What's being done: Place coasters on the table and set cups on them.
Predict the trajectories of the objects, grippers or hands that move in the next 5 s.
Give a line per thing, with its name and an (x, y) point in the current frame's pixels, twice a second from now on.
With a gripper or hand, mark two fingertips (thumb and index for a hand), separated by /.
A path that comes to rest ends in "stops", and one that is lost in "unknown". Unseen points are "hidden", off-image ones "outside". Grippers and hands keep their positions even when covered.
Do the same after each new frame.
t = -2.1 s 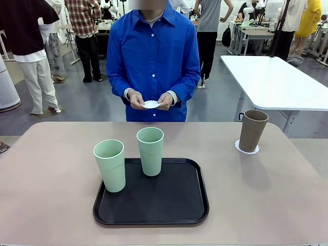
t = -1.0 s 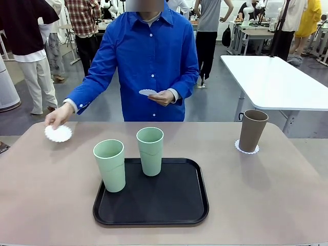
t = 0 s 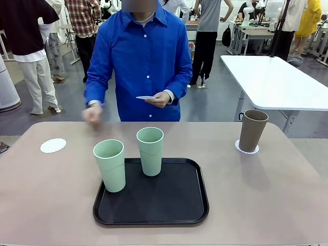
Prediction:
white scalloped coaster: (146, 97) (143, 100) (140, 103) (146, 103) (151, 103) (153, 103) stops
hand on the left: (97, 125)/(94, 128) (115, 116)/(114, 119) (133, 107)/(134, 109) (142, 104)/(144, 107) (148, 104)/(149, 107) (149, 104)/(151, 107) stops
hand on the right: (153, 97)/(145, 100) (149, 100)/(144, 103) (145, 103)/(142, 107) (150, 103)/(148, 107) (155, 103)/(153, 107) (157, 102)/(155, 106) (158, 102)/(157, 106) stops
robot's left gripper: outside outside outside (14, 102)/(13, 117) (43, 119)/(39, 112) (62, 134)/(59, 123) (63, 133)/(59, 122) (62, 133)/(59, 122) (68, 135)/(71, 124) (65, 154)/(79, 142) (67, 161)/(82, 146)

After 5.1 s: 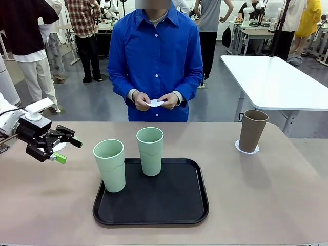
light green cup: (110, 165) (110, 165) (110, 165) (110, 165) (110, 165) (110, 165) (110, 165) (111, 165) (102, 149) (91, 129) (72, 93)
robot's left gripper: (66, 161)/(82, 146) (66, 163)/(82, 147) (71, 170)/(86, 151) (83, 168)/(97, 151) (93, 172)/(106, 155) (100, 175)/(114, 159) (105, 181)/(120, 164) (114, 184)/(126, 170) (118, 180)/(123, 174) (102, 160)/(114, 144) (82, 116)/(94, 101)

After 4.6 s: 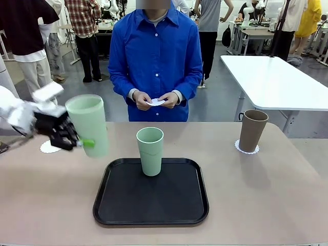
light green cup: (89, 125) (72, 94) (57, 93) (28, 87) (21, 88) (28, 94) (36, 100) (41, 112) (42, 122) (45, 124) (46, 125)
robot's left gripper: (97, 147)/(108, 131) (82, 117)/(94, 101) (74, 115)/(84, 101) (34, 101)/(39, 90) (30, 98)/(33, 89) (31, 99)/(34, 90) (46, 112)/(49, 104) (51, 124)/(54, 117) (49, 134)/(54, 125) (53, 136)/(58, 126) (53, 137)/(59, 127)

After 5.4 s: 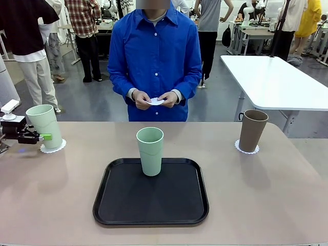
robot's left gripper: (53, 137)/(59, 127) (53, 139)/(59, 129) (51, 140)/(58, 129) (50, 141)/(58, 130) (49, 142)/(57, 130) (48, 145)/(56, 133) (44, 145)/(53, 134) (39, 144)/(48, 133) (25, 136)/(29, 125) (3, 127)/outside (0, 112)/outside

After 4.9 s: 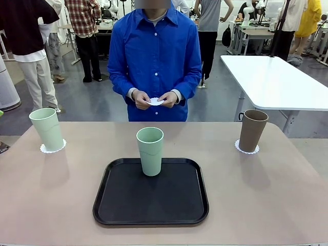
white scalloped coaster: (155, 102) (155, 102) (155, 102) (155, 102) (155, 102) (155, 102) (155, 102) (156, 101) (156, 100) (156, 100) (159, 116)
hand on the right: (157, 100)/(159, 105) (157, 100)/(159, 105) (157, 100)/(159, 105) (157, 100)/(159, 105) (157, 101)/(159, 105) (158, 101)/(159, 105) (158, 101)/(159, 105) (159, 101)/(159, 105) (160, 101)/(159, 104) (162, 101)/(159, 104) (167, 116)/(166, 119)
robot's left gripper: (0, 115)/outside (4, 118)/(0, 105) (3, 123)/(0, 109) (4, 122)/(1, 108) (4, 124)/(0, 110) outside outside outside outside outside outside

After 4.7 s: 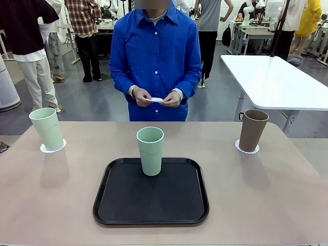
white scalloped coaster: (156, 100) (162, 127) (160, 133) (159, 139) (158, 142) stops
hand on the left: (151, 99)/(153, 102) (151, 98)/(152, 101) (150, 99)/(152, 103) (148, 100)/(151, 105) (147, 101)/(151, 107) (146, 102)/(149, 108) (146, 103)/(149, 110) (151, 103)/(156, 111) (156, 106)/(159, 115) (155, 121)/(151, 126) (126, 122)/(123, 129)
hand on the right: (163, 100)/(159, 104) (169, 126)/(171, 129) (160, 116)/(160, 121) (151, 107)/(149, 114) (144, 102)/(141, 110) (143, 103)/(140, 111) (142, 104)/(140, 113) (147, 101)/(145, 112) (151, 102)/(150, 113) (152, 117)/(157, 125) (182, 122)/(184, 128)
robot's right gripper: outside outside outside outside outside (316, 104)/(322, 98) (243, 105)/(241, 113) (218, 124)/(214, 134) (218, 126)/(214, 135) (205, 126)/(205, 138) (187, 128)/(193, 147)

